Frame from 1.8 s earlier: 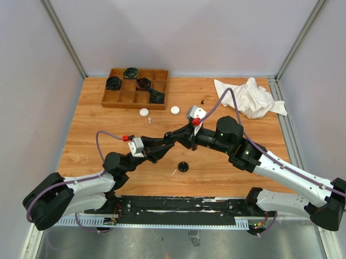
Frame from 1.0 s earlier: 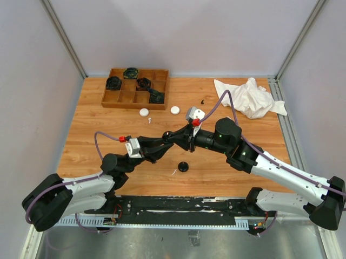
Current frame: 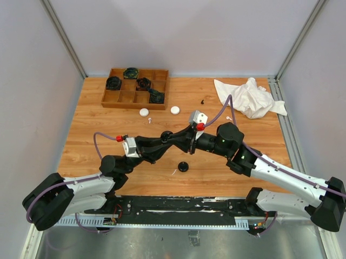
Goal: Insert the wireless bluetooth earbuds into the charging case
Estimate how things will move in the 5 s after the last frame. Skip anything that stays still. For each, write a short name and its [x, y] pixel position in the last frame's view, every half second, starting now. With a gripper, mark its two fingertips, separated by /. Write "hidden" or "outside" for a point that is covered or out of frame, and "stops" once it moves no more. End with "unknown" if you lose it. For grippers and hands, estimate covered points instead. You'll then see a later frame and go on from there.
black charging case: [167, 137] [167, 137] [168, 137] [168, 136] [168, 137] [166, 135] [163, 134] [161, 133] stops
robot's left gripper: [170, 138]/[172, 143] [170, 138]/[172, 142] [170, 138]/[172, 142] [170, 138]/[172, 142] [171, 138]/[173, 143] [169, 136]/[171, 140] [165, 135]/[168, 138] [162, 135]/[165, 138] stops
robot's right gripper: [168, 139]/[169, 136] [168, 144]/[172, 134] [173, 142]/[181, 126] [169, 140]/[179, 124] [174, 137]/[185, 122] [180, 130]/[192, 117] [201, 116]/[212, 111] [202, 105]/[209, 103] [201, 99]/[206, 99] [202, 102]/[203, 101] [199, 114]/[200, 114]

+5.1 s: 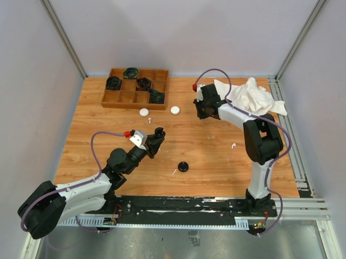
robot's right gripper: [198, 116]/[199, 115] [189, 149]/[190, 148] [188, 152]/[191, 149] [193, 154]/[199, 149] [194, 151]/[201, 145] [196, 148]/[204, 142] [190, 143]/[198, 139] [191, 147]/[197, 145] [191, 149]/[195, 148] [191, 149]/[194, 148] [189, 140]/[192, 139]

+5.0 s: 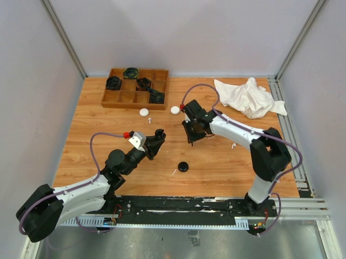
black charging case: [160, 134] [163, 134] [166, 136] [167, 137] [167, 138] [167, 137] [167, 138] [170, 142] [174, 146] [177, 148] [177, 148]
robot's left gripper: [161, 136]/[164, 139] [164, 136]/[167, 139] [168, 137]/[171, 141] [169, 138]/[171, 142] [169, 138]/[171, 143] [168, 138]/[171, 142] [169, 138]/[171, 142] [171, 142]/[173, 146] [176, 148]/[178, 153] stops
robot's right gripper: [190, 142]/[192, 141] [188, 129]/[190, 127] [175, 133]/[177, 130] [165, 136]/[167, 133] [164, 137]/[166, 134] [164, 138]/[166, 135] [162, 142]/[166, 135] [170, 139]/[178, 126] [173, 151]/[176, 135] [173, 159]/[173, 143] [178, 154]/[181, 137]

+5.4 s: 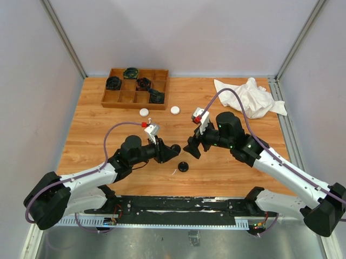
black charging case: [176, 149] [170, 161] [174, 166] stops
white charging case: [144, 112] [144, 112] [144, 112] [144, 112] hidden hidden hidden hidden hidden hidden [167, 129]
robot's left gripper: [176, 152]/[178, 153] [170, 164]/[173, 164] [174, 170]/[177, 169] [171, 168]/[183, 165] [152, 143]/[169, 140] [135, 123]/[150, 118] [135, 115]/[147, 111] [139, 114]/[148, 111] [138, 119]/[146, 117] [146, 122]/[155, 122] [161, 127]/[170, 132]
robot's right gripper: [184, 148]/[194, 132] [191, 137]/[208, 127] [197, 132]/[216, 125] [199, 130]/[219, 125] [200, 131]/[220, 125] [199, 135]/[217, 128] [196, 137]/[214, 127] [195, 138]/[212, 127] [193, 139]/[210, 129] [188, 141]/[203, 131] [184, 136]/[196, 128]

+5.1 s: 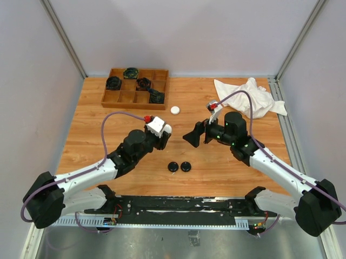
white charging case: [167, 129] [174, 135] [177, 137] [178, 138] [181, 136] [184, 135] [186, 138] [188, 140] stops
robot's left gripper: [162, 127]/[171, 133] [172, 132]/[179, 142] [175, 133]/[181, 144] [175, 133]/[181, 144] [171, 131]/[181, 147] [177, 134]/[185, 151] [180, 133]/[186, 149] [181, 131]/[186, 145] [181, 131]/[186, 143] [179, 127]/[185, 138] [169, 121]/[181, 131]
robot's right gripper: [183, 136]/[196, 127] [179, 136]/[185, 129] [178, 141]/[181, 135] [179, 140]/[180, 138] [183, 138]/[184, 134] [186, 139]/[187, 135] [188, 142]/[188, 137] [188, 144]/[189, 139] stops

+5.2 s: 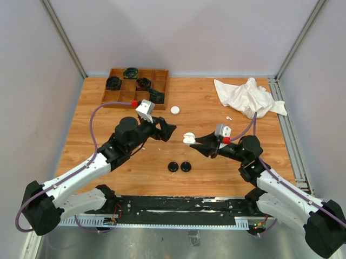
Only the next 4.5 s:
white charging case: [189, 139] [191, 138] [191, 139] [191, 139] [191, 140] [191, 140] [191, 137] [188, 133] [186, 129] [185, 128]
white earbud: hidden hidden [150, 120] [150, 120] [149, 121] [148, 125] [156, 130] hidden [176, 131] hidden
robot's left gripper: [161, 119]/[175, 125] [145, 119]/[159, 118] [145, 118]/[154, 118] [145, 118]/[151, 118] [147, 119]/[151, 119] [147, 123]/[150, 123] [154, 126]/[157, 126] [167, 118]/[170, 119] [173, 124]/[176, 124] [176, 123]/[179, 124]
robot's right gripper: [190, 144]/[192, 139] [192, 143]/[194, 139] [192, 144]/[194, 140] [192, 144]/[194, 141] [192, 145]/[194, 141] [192, 145]/[194, 142] [191, 143]/[193, 139] [189, 138]/[191, 135] [186, 135]/[188, 131] [185, 134]/[187, 130]

